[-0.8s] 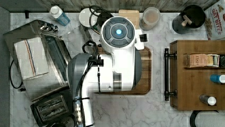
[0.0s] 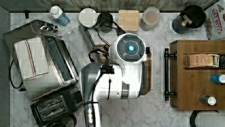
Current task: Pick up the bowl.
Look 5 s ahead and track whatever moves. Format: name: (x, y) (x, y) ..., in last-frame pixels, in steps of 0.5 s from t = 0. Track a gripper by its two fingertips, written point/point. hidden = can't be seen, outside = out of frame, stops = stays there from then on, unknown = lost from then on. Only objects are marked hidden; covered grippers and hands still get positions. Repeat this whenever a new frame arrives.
gripper: (119, 59)/(117, 57) (137, 78)/(132, 72) (155, 83)/(147, 68) (148, 90)/(140, 76) (143, 92)/(136, 78) (144, 91)/(136, 78) (142, 93)/(135, 80) (141, 91)/(134, 79) (140, 88)/(137, 81) (139, 85)/(137, 83) (139, 86)/(138, 83)

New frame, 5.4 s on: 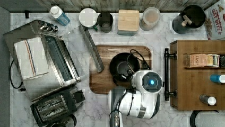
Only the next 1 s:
black bowl: (124, 67) (114, 55) (108, 51)
gripper: (137, 81)/(136, 79) (133, 64)/(130, 62) (131, 58)/(127, 57)

